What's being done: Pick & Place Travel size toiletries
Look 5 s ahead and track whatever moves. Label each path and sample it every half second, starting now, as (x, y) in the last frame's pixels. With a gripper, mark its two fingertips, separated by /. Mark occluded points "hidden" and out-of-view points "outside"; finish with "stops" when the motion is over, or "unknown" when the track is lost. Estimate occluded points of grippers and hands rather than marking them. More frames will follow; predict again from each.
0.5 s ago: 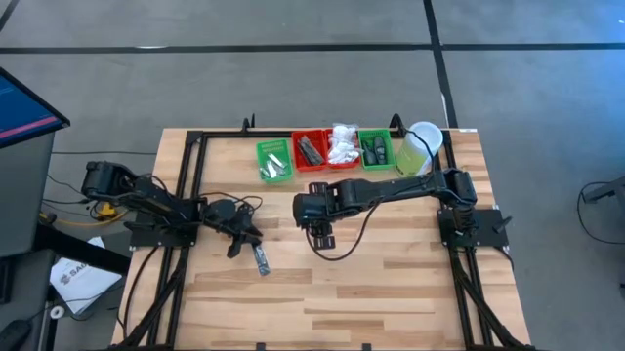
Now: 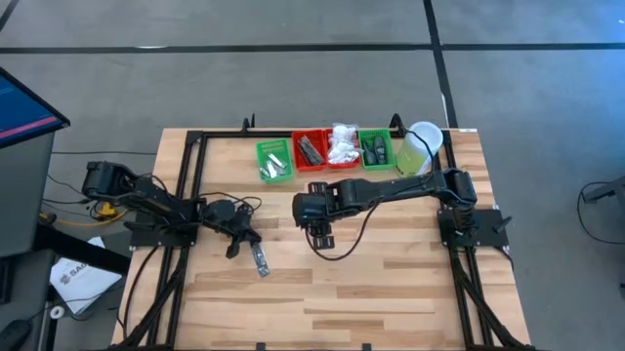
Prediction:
dark toiletry in clear wrapper: (259, 258) (272, 246) (285, 234) (294, 210) (297, 181) (300, 157) (306, 153) (306, 154) stops
robot's left gripper: (258, 242)/(258, 242) (265, 238)/(265, 238) (276, 224)/(276, 224) (286, 202)/(286, 202) (290, 172)/(290, 172) (284, 149)/(284, 149) (300, 141)/(300, 141) (299, 138)/(299, 138) (301, 142)/(301, 142) (301, 139)/(302, 142) (299, 136)/(302, 141)
robot's right gripper: (310, 226)/(310, 215) (308, 226)/(307, 215) (308, 226)/(307, 215) (312, 233)/(311, 222) (314, 249)/(312, 238) (315, 250)/(313, 239) (315, 249)/(313, 238) (314, 244)/(313, 233) (313, 240)/(312, 229) (313, 240)/(312, 229) (310, 234)/(309, 225)

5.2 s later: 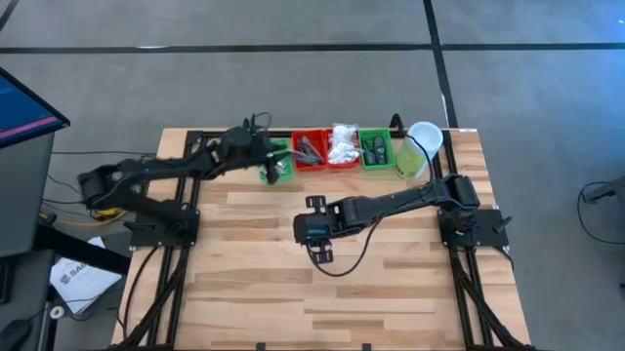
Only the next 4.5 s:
robot's left gripper: (289, 148)/(291, 153) (268, 173)/(270, 179) (260, 193)/(261, 199) (254, 200)/(254, 206) (253, 201)/(254, 207) (248, 198)/(249, 204) (248, 203)/(248, 209) (252, 206)/(251, 212) stops
robot's right gripper: (307, 234)/(306, 227) (307, 215)/(308, 209) (331, 199)/(333, 193) (360, 192)/(361, 187) (377, 195)/(377, 190) (388, 192)/(388, 187) (397, 183)/(399, 178) stops

